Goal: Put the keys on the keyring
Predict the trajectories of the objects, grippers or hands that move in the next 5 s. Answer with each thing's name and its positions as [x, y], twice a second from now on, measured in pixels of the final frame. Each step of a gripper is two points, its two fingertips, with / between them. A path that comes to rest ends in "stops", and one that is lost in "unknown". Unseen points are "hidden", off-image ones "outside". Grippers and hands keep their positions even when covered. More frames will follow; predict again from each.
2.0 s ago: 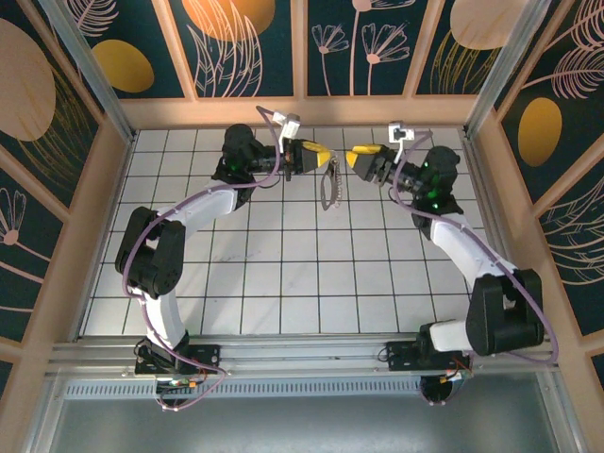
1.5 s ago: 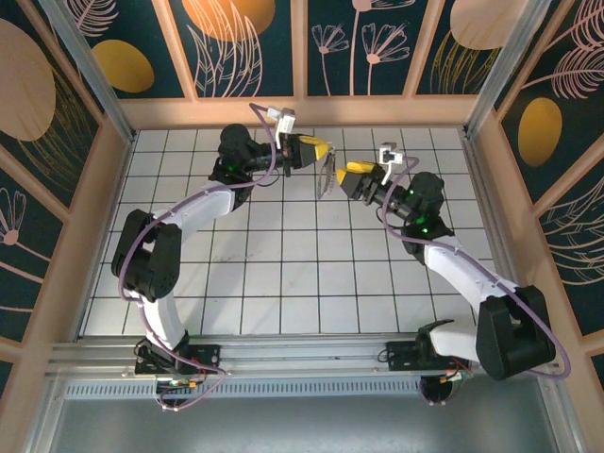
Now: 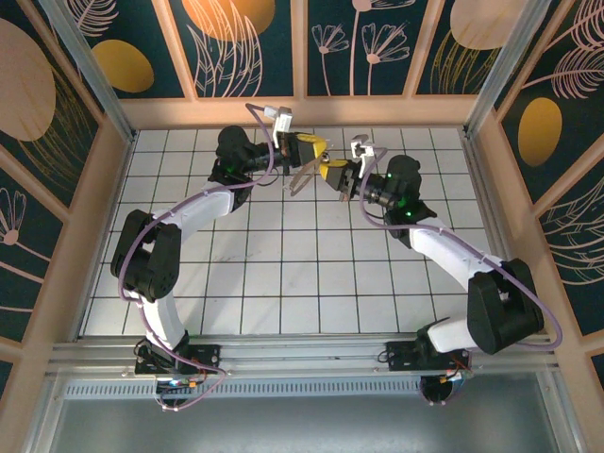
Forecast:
metal key organizer with rings: [305, 173] [304, 169] [314, 166] [315, 168] [317, 171] [327, 172] [317, 170] [319, 173] [329, 172] [331, 172] [325, 181]
black-headed key: [325, 159] [323, 158] [325, 160] [327, 163] [327, 163] [328, 162] [328, 162] [327, 163] [330, 162] [334, 165] [332, 174]
robot's left gripper: [325, 144]/[325, 144] [324, 144]/[324, 144] [323, 143]/[323, 143] [324, 143]/[324, 143] [324, 144]/[324, 144] [324, 144]/[324, 144] [324, 143]/[324, 143] [324, 143]/[324, 143] [320, 143]/[322, 147] [316, 145]/[318, 152] [319, 153]/[321, 159]
robot's right gripper: [322, 166]/[322, 166] [324, 166]/[324, 166] [319, 167]/[320, 165] [344, 165]/[351, 159] [343, 147]/[349, 145] [334, 143]/[338, 141] [331, 144]/[332, 143] [329, 143]/[329, 143] [339, 142]/[339, 142] [338, 146]/[338, 146] [333, 156]/[333, 156]

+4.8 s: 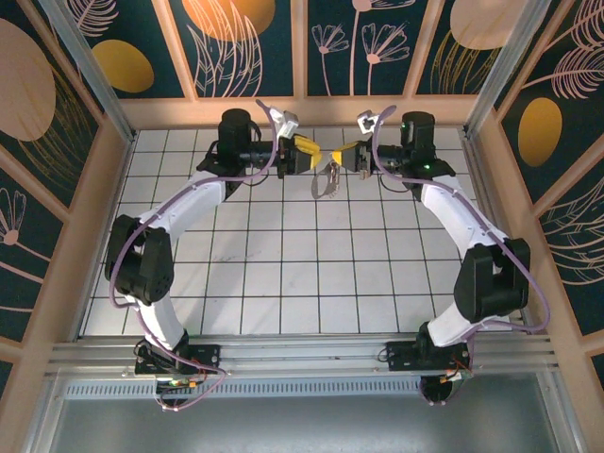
metal key organizer with rings: [327, 179] [323, 183] [321, 184] [320, 184] [317, 187] [315, 183] [321, 180] [320, 175] [317, 170] stops
black-headed key: [333, 173] [329, 176] [327, 177] [325, 176] [323, 178] [324, 176] [327, 172] [325, 164] [324, 156] stops
robot's left gripper: [318, 149]/[320, 156] [320, 156]/[322, 162] [322, 155]/[323, 160] [323, 158]/[323, 158] [321, 160]/[322, 163] [321, 159]/[321, 159] [324, 157]/[324, 157] [321, 149]/[321, 149] [318, 142]/[318, 142] stops
robot's right gripper: [334, 154]/[334, 154] [330, 159]/[330, 159] [326, 158]/[326, 158] [326, 156]/[326, 156] [324, 158]/[324, 158] [324, 156]/[324, 156] [328, 153]/[330, 149] [346, 167]/[355, 163] [331, 177]/[343, 173] [322, 162]/[334, 157] [323, 160]/[323, 160]

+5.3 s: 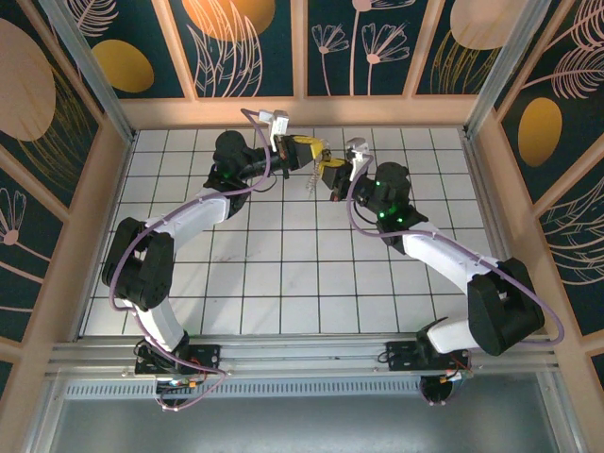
metal key organizer with rings: [316, 171] [309, 171] [297, 170] [318, 169] [317, 174] [322, 175] [320, 172] [327, 174] stops
black-headed key: [326, 157] [322, 158] [318, 159] [327, 161] [327, 162] [329, 162] [328, 162] [330, 163] [331, 163] [333, 164] [332, 168]
robot's right gripper: [322, 163]/[322, 163] [318, 166]/[318, 166] [313, 168]/[313, 168] [327, 175]/[333, 170] [346, 165]/[354, 159] [342, 143]/[349, 140] [334, 141]/[339, 138] [328, 143]/[332, 141] [331, 142]/[331, 142] [334, 142]/[334, 142] [333, 150]/[333, 150]

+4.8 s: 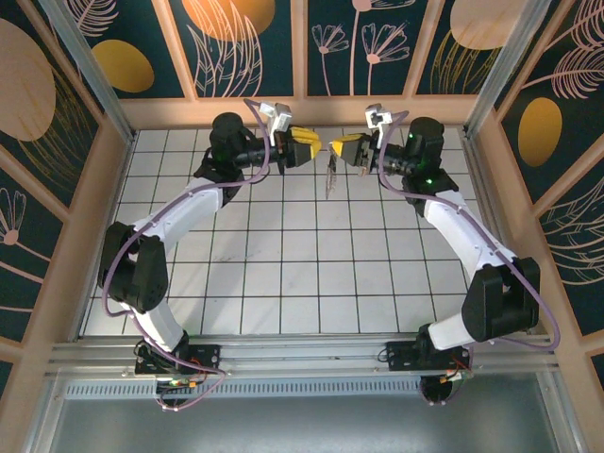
metal key organizer with rings: [330, 176] [324, 181] [321, 185] [324, 188] [323, 189] [322, 185] [323, 177] [322, 179] [319, 182] [319, 182] [328, 181]
robot's left gripper: [318, 138]/[320, 144] [320, 147]/[322, 153] [322, 154]/[323, 160] [325, 154]/[326, 160] [328, 157]/[329, 160] [329, 157]/[329, 157] stops
robot's right gripper: [335, 143]/[335, 143] [330, 156]/[330, 156] [330, 156]/[330, 156] [330, 156]/[330, 156] [330, 155]/[330, 155] [334, 154]/[338, 149] [351, 173]/[363, 169] [331, 183]/[344, 178] [326, 173]/[339, 167] [328, 169]/[328, 169] [334, 174]/[334, 174]

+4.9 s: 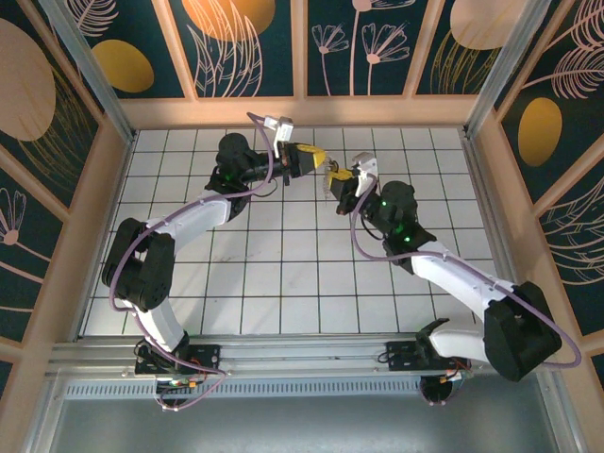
robot's left gripper: [324, 154]/[324, 154] [326, 158]/[326, 158] [325, 160]/[325, 160] [324, 162]/[324, 162] [324, 162]/[324, 162] [324, 162]/[324, 162] [324, 161]/[324, 161] [324, 161]/[324, 161] [324, 161]/[324, 161] [321, 153]/[323, 157] [294, 143]/[299, 147]
robot's right gripper: [332, 173]/[332, 173] [337, 174]/[337, 174] [336, 168]/[336, 168] [331, 168]/[331, 168] [335, 173]/[335, 173] [334, 175]/[334, 175] [332, 178]/[332, 178] [332, 174]/[332, 174] [334, 172]/[334, 172] [342, 166]/[342, 166] [336, 172]/[336, 172]

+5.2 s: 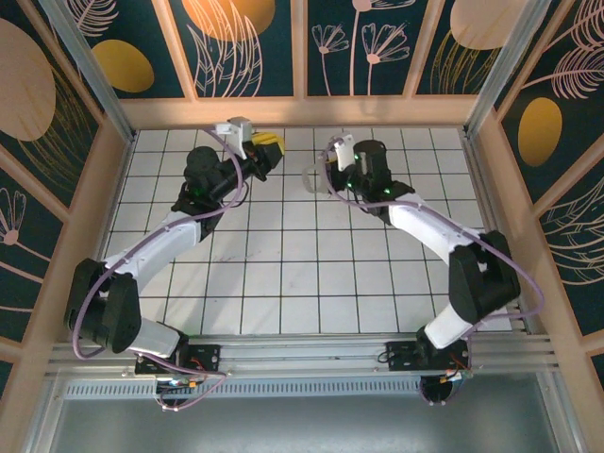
metal key organizer with rings: [318, 176] [311, 164] [311, 184] [311, 189] [311, 194] stops
black-headed key: [328, 159] [319, 156] [327, 195] [327, 208] [327, 221] [327, 226] stops
robot's left gripper: [275, 136]/[283, 139] [266, 133]/[274, 136] [268, 135]/[276, 138] [270, 137]/[278, 140] [272, 139]/[281, 143] [261, 144]/[285, 154] [197, 167]/[234, 169] [162, 203]/[197, 198] stops
robot's right gripper: [327, 164]/[327, 164] [320, 159]/[320, 159] [331, 201]/[331, 201] [328, 210]/[328, 210] [323, 220]/[333, 218] [336, 197]/[366, 193] [420, 176]/[452, 189] [420, 195]/[451, 206] [407, 207]/[439, 213] stops

